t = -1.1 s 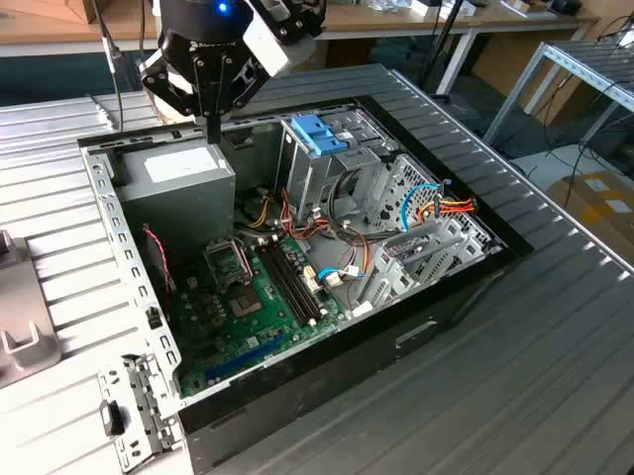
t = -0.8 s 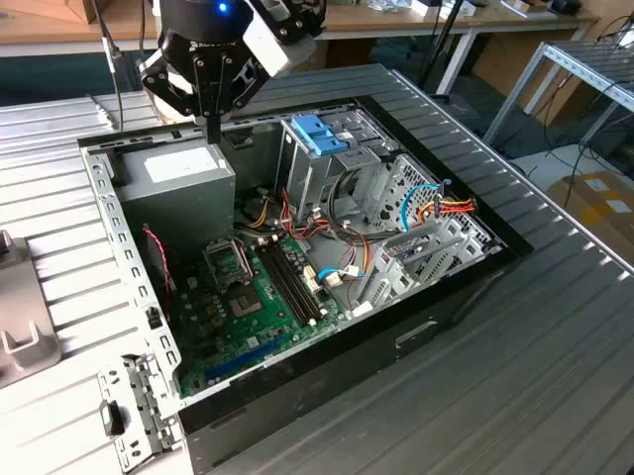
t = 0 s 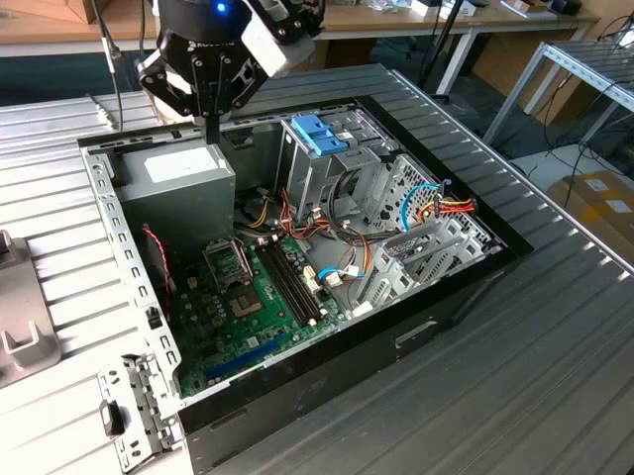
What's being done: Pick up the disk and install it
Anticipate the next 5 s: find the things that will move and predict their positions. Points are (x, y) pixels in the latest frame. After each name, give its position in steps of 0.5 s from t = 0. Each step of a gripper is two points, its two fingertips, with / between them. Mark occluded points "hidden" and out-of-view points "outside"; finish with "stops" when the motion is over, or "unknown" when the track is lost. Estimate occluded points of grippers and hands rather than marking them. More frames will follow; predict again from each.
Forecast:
gripper: (211, 141)/(211, 141) (210, 142)/(210, 142) (208, 142)/(208, 142) (207, 142)/(207, 142) (206, 142)/(206, 142) (204, 143)/(204, 143) (203, 143)/(203, 143) (202, 143)/(201, 143) stops

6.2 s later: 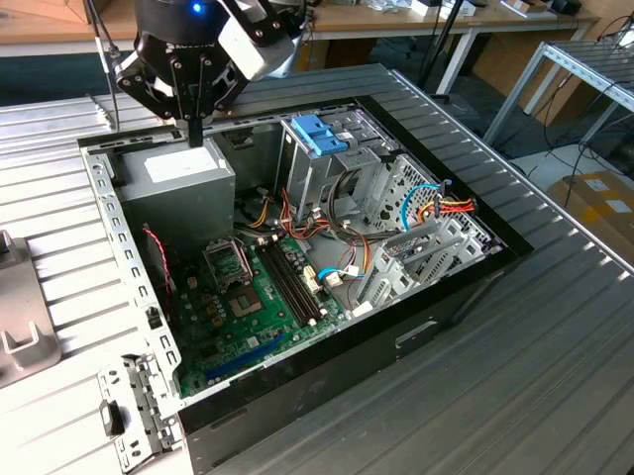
gripper: (195, 145)/(194, 145) (192, 145)/(192, 145) (191, 145)/(191, 146) (190, 146)/(190, 146) (188, 146)/(188, 146) (187, 146)/(187, 146) (185, 147)/(185, 147) (182, 147)/(182, 147) (180, 148)/(180, 148) stops

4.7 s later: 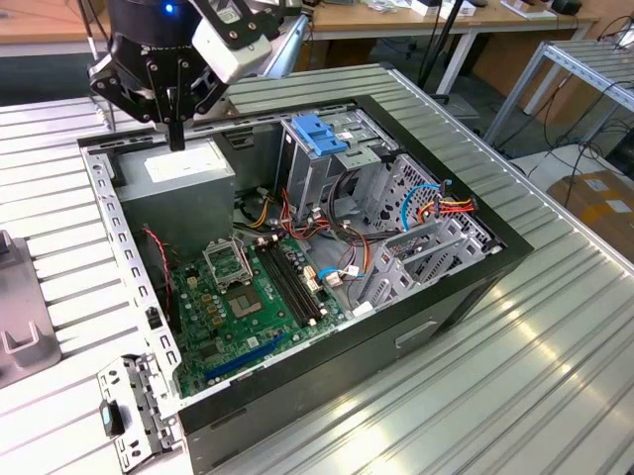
gripper: (177, 148)/(177, 148) (174, 149)/(174, 149) (171, 149)/(171, 149) (168, 150)/(168, 150) (165, 151)/(165, 151) (162, 151)/(162, 151) (159, 152)/(159, 152) (155, 153)/(155, 153) stops

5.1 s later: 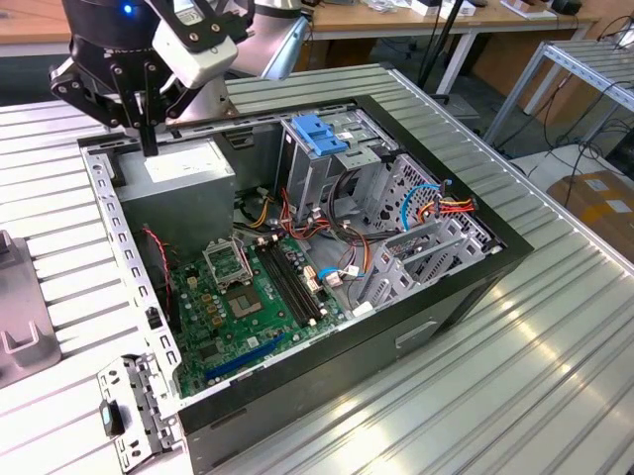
gripper: (150, 154)/(150, 154) (148, 154)/(148, 154) (146, 154)/(146, 154) (144, 155)/(144, 155) (142, 155)/(142, 155) (139, 156)/(139, 156) (138, 156)/(137, 156) (136, 156)/(136, 156) (133, 157)/(133, 157) (130, 158)/(129, 158) (126, 158)/(126, 158)

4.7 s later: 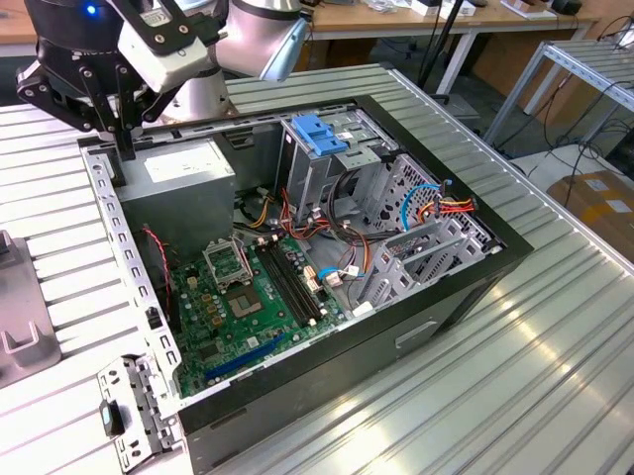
gripper: (128, 158)/(128, 158) (125, 159)/(125, 159) (122, 159)/(122, 159) (119, 160)/(119, 160) (117, 160)/(116, 160) (113, 161)/(113, 161) (110, 162)/(110, 162) (104, 163)/(104, 163) (100, 164)/(100, 164) (96, 164)/(96, 164) (92, 165)/(92, 165)

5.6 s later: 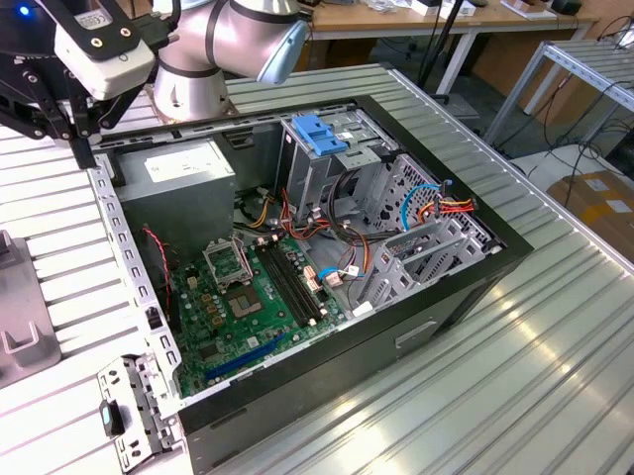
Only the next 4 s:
gripper: (88, 166)/(88, 166) (84, 167)/(84, 167) (78, 168)/(78, 168) (74, 169)/(73, 169) (69, 170)/(69, 170) (64, 171)/(64, 171) (59, 172)/(59, 172) (52, 173)/(52, 173) (46, 174)/(46, 174)

